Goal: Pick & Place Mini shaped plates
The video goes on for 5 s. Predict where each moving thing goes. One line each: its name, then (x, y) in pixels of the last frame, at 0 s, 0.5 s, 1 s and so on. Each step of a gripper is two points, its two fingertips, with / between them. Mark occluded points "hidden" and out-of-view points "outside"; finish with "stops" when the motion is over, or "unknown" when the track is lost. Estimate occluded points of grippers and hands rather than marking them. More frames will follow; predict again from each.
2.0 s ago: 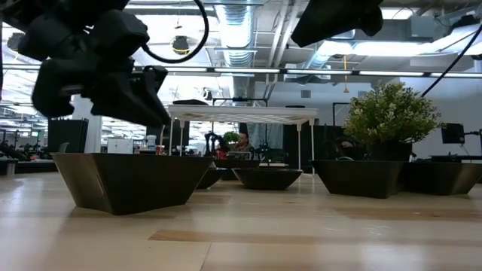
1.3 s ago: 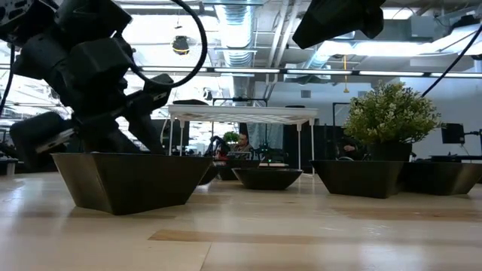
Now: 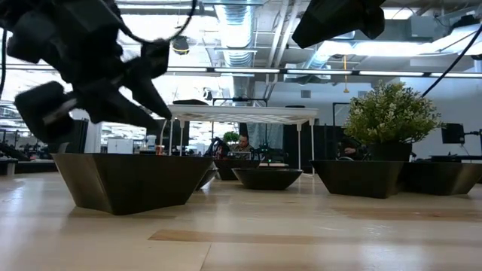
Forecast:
small black curved plate: (187, 179) (187, 179) (188, 179) (195, 179) (196, 178) (194, 178) (194, 178) (194, 178) (193, 170) (193, 128) (184, 60)
robot's left gripper: (174, 137)/(164, 146) (144, 168)/(131, 178) (150, 167)/(137, 177) (168, 174)/(156, 184) (166, 175)/(153, 185) (169, 191)/(156, 202) (172, 187)/(160, 197) (170, 187)/(158, 198) (165, 192)/(164, 193) (172, 164)/(171, 165) (180, 64)/(180, 64)
robot's right gripper: (293, 42)/(297, 47) (293, 42)/(297, 47) (293, 42)/(297, 47) (293, 42)/(297, 47) (294, 42)/(298, 47) (293, 42)/(298, 47) (294, 42)/(298, 47) (294, 42)/(298, 48) (294, 42)/(298, 48) (293, 41)/(297, 46) (276, 19)/(281, 26)

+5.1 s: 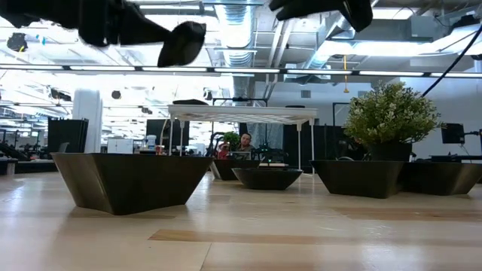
small black curved plate: (182, 45) (170, 20) (181, 48) (192, 77) (191, 87) (184, 87) (187, 91) (194, 96) (197, 102) (192, 104) (192, 104)
robot's left gripper: (178, 52)/(178, 52) (167, 12)/(167, 12) (184, 39)/(185, 39) (201, 86)/(201, 86) (199, 78)/(200, 78) (192, 82)/(193, 81) (192, 82)/(193, 82) (192, 80)/(193, 79) (189, 81)/(195, 78) (194, 65)/(198, 61) (165, 83)/(164, 75)
robot's right gripper: (271, 13)/(277, 21) (257, 20)/(263, 28) (250, 59)/(254, 62) (255, 73)/(258, 73) (257, 77)/(260, 78) (257, 77)/(260, 78) (256, 77)/(259, 77) (256, 77)/(259, 78) (257, 78)/(260, 78) (259, 72)/(263, 72) (282, 9)/(284, 12)

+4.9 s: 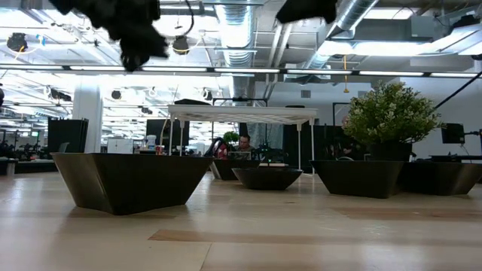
robot's left gripper: (170, 67)/(169, 59) (171, 85)/(170, 77) (178, 37)/(174, 24) outside (164, 47)/(162, 33) (174, 102)/(177, 92) (185, 117)/(187, 111) (183, 147)/(185, 145) (176, 163)/(179, 162) stops
robot's right gripper: (275, 20)/(278, 23) (331, 20)/(331, 24) (343, 69)/(349, 73) (316, 15)/(320, 25) (282, 22)/(285, 30) (282, 49)/(285, 53) (281, 54)/(284, 59) (283, 49)/(285, 54) stops

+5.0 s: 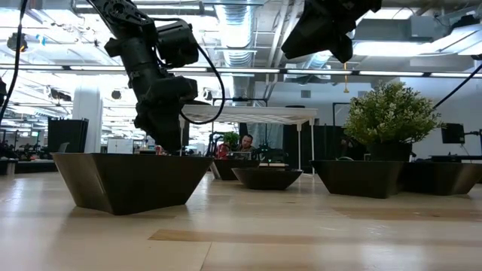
robot's left gripper: (174, 164)/(180, 162) (170, 172)/(176, 170) (163, 180)/(168, 179) (167, 180)/(171, 178) (169, 178)/(170, 177) (171, 177)/(171, 176) (171, 177)/(173, 174) (173, 174)/(174, 169) (176, 173)/(178, 166) (178, 174)/(180, 168) (179, 174)/(182, 168)

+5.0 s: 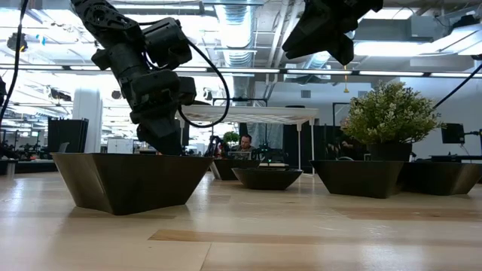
small glossy black plate: hidden hidden hidden hidden hidden hidden (188, 87) (188, 71) (187, 51) (188, 65) (193, 89)
robot's left gripper: (179, 174)/(182, 168) (178, 174)/(182, 170) (179, 173)/(183, 170) (174, 189)/(179, 187) (176, 188)/(177, 187) (178, 178)/(178, 178) (188, 120)/(188, 119) (184, 65)/(184, 64) (182, 60)/(182, 60) (180, 74)/(180, 74) (187, 100)/(188, 100)
robot's right gripper: (284, 48)/(286, 54) (284, 48)/(286, 54) (284, 48)/(286, 54) (284, 48)/(286, 54) (284, 48)/(286, 54) (284, 48)/(287, 54) (284, 48)/(286, 54) (284, 43)/(287, 50) (279, 25)/(283, 32) (274, 48)/(277, 51) (273, 64)/(275, 66)

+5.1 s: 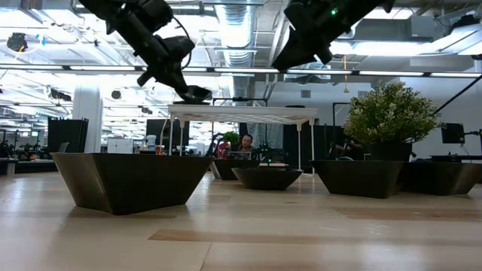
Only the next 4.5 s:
small glossy black plate: (194, 93) (191, 92) (189, 99) stops
robot's left gripper: (187, 101)/(187, 101) (184, 92)/(185, 92) (182, 93)/(187, 90) (190, 50)/(193, 44) outside outside outside outside outside outside
robot's right gripper: (273, 65)/(275, 67) (272, 67)/(275, 68) (272, 67)/(275, 69) (270, 57)/(273, 60) (261, 6)/(264, 12) outside (298, 52)/(302, 61) (281, 87)/(284, 94) (271, 101)/(279, 113) (274, 115)/(282, 125)

